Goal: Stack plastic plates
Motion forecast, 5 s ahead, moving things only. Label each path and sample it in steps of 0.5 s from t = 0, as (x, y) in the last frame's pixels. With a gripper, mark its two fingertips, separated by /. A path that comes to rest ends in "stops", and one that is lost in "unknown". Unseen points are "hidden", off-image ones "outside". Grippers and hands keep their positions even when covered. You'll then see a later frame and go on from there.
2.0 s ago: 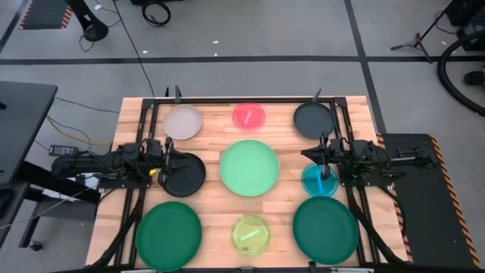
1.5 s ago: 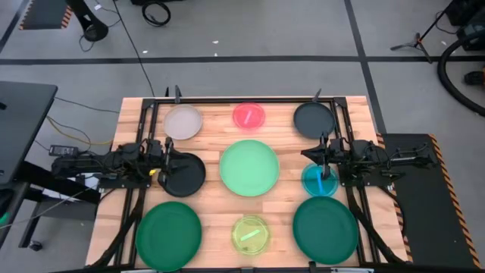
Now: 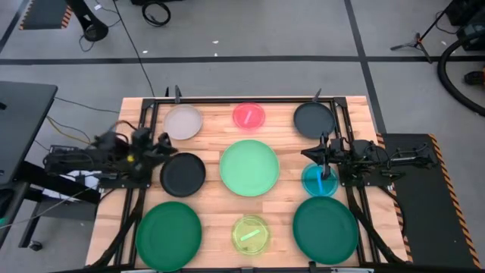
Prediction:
large green plate: (168, 236) (168, 236) (168, 236) (168, 236) (168, 236) (168, 236) (166, 231) (189, 240) (230, 200) (249, 169) (256, 163)
robot's left gripper: (177, 151)/(171, 157) (196, 184)/(191, 191) (206, 235)/(211, 241) (192, 249)/(199, 253) (195, 243)/(207, 250) (194, 245)/(205, 250) (191, 247)/(191, 247) (203, 267)/(204, 267) (224, 230)/(224, 230) (240, 193)/(240, 193) (241, 188)/(240, 188)
robot's right gripper: (301, 151)/(301, 151) (301, 151)/(301, 151) (301, 151)/(301, 151) (301, 151)/(301, 151) (301, 151)/(301, 151) (301, 151)/(301, 150) (301, 151)/(301, 150) (301, 151)/(301, 150) (303, 157)/(302, 157) (302, 179)/(302, 179) (314, 227)/(314, 227)

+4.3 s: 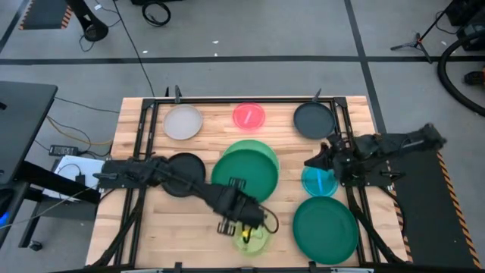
large green plate: (245, 177) (256, 158) (255, 171) (255, 166) stops
large dark teal plate: (325, 230) (325, 230) (325, 230) (325, 230) (325, 230) (325, 229) (326, 229) (326, 228) (291, 197) (256, 156) (255, 163)
robot's left gripper: (234, 205)/(234, 205) (246, 185)/(246, 185) (238, 194)/(238, 194) (240, 185)/(238, 189) (237, 184)/(233, 193) (218, 180)/(213, 191) (198, 173)/(193, 185) (187, 166)/(182, 177) (156, 135)/(152, 147) stops
robot's right gripper: (304, 164)/(304, 164) (305, 214)/(305, 214) (323, 250)/(323, 249) outside/(320, 271) (295, 257)/(304, 252) (288, 246)/(297, 243) (296, 242)/(304, 237) (298, 239)/(302, 237) (277, 233)/(277, 232) (257, 186)/(257, 185) (264, 192)/(264, 190)

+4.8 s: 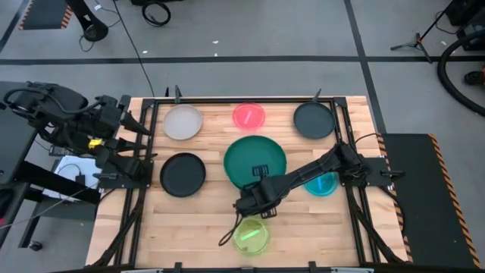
dark slate plate: (314, 120) (314, 120) (314, 120) (314, 120) (314, 120) (314, 120) (314, 119) (297, 131) (276, 146) (259, 158) (259, 158)
robot's left gripper: (154, 136)/(150, 148) (159, 134)/(156, 146) (163, 137)/(160, 149) (161, 138)/(159, 150) (161, 136)/(159, 148) (162, 130)/(162, 141) (162, 122)/(163, 133) (165, 128)/(166, 139) stops
robot's right gripper: (262, 189)/(261, 188) (262, 194)/(262, 188) (272, 158)/(277, 149) (301, 142)/(308, 137) (298, 133)/(305, 131) (295, 132)/(302, 129) (295, 127)/(297, 126) (286, 128)/(286, 128) (265, 170)/(265, 170) (258, 177)/(258, 176) (256, 182)/(256, 176)

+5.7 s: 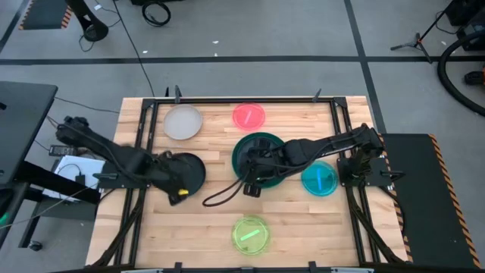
black plate: (183, 174) (183, 174) (183, 174) (183, 174) (195, 166) (235, 157) (252, 159) (258, 163) (256, 159) stops
robot's left gripper: (184, 176)/(187, 184) (194, 187)/(198, 194) (196, 188)/(201, 194) (198, 187)/(201, 190) (198, 185)/(198, 185) (232, 180)/(232, 180) (244, 177)/(244, 177) (250, 180)/(250, 181) (249, 175)/(248, 179) (218, 159)/(218, 166) (202, 131)/(205, 137)
robot's right gripper: (241, 172)/(244, 162) (237, 172)/(240, 161) (236, 177)/(239, 167) (240, 188)/(243, 177) (249, 171)/(253, 161) (252, 179)/(256, 169) (260, 197)/(265, 189) (248, 202)/(254, 195) (247, 202)/(252, 194) (253, 203)/(258, 195) (261, 192)/(266, 183)

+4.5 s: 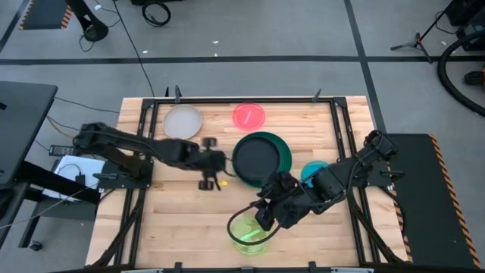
light gray plate: (183, 121) (183, 122) (183, 122) (183, 122) (182, 130) (215, 137) (246, 151) (256, 156) stops
robot's left gripper: (222, 161)/(221, 168) (202, 133)/(205, 139) (199, 127)/(205, 131) (191, 133)/(198, 137) (195, 143)/(195, 143) (215, 157)/(215, 158) (242, 172)/(242, 173) (250, 176)/(250, 176) (253, 172)/(252, 179) (232, 160)/(232, 168) (194, 138)/(195, 147)
robot's right gripper: (252, 204)/(258, 196) (261, 191)/(266, 183) (271, 197)/(276, 189) (272, 192)/(277, 183) (273, 195)/(278, 187) (277, 194)/(282, 186) (292, 197)/(298, 189) (304, 209)/(309, 202) (303, 207)/(310, 201) (302, 195)/(309, 191) (308, 190)/(313, 184)

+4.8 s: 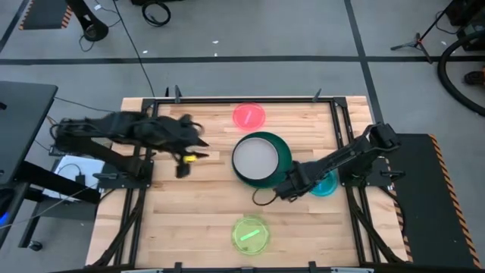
translucent blue plate: (319, 178) (319, 178) (320, 178) (315, 176) (291, 167) (267, 159) (253, 155) stops
robot's left gripper: (210, 147)/(210, 155) (186, 135)/(187, 144) (187, 135)/(188, 143) (187, 135)/(188, 143) (186, 135)/(187, 144) (183, 136)/(184, 145) (183, 135)/(185, 144) (183, 135)/(185, 144) (187, 123)/(190, 131) (190, 105)/(194, 112) (198, 108)/(202, 115)
robot's right gripper: (303, 188)/(309, 184) (312, 197)/(316, 191) (316, 196)/(318, 192) (318, 191)/(318, 191) (284, 171)/(284, 171) (268, 164)/(268, 163) (268, 165)/(267, 163) (263, 163)/(259, 157) (266, 113)/(270, 108) (262, 113)/(267, 112) (261, 113)/(266, 113)

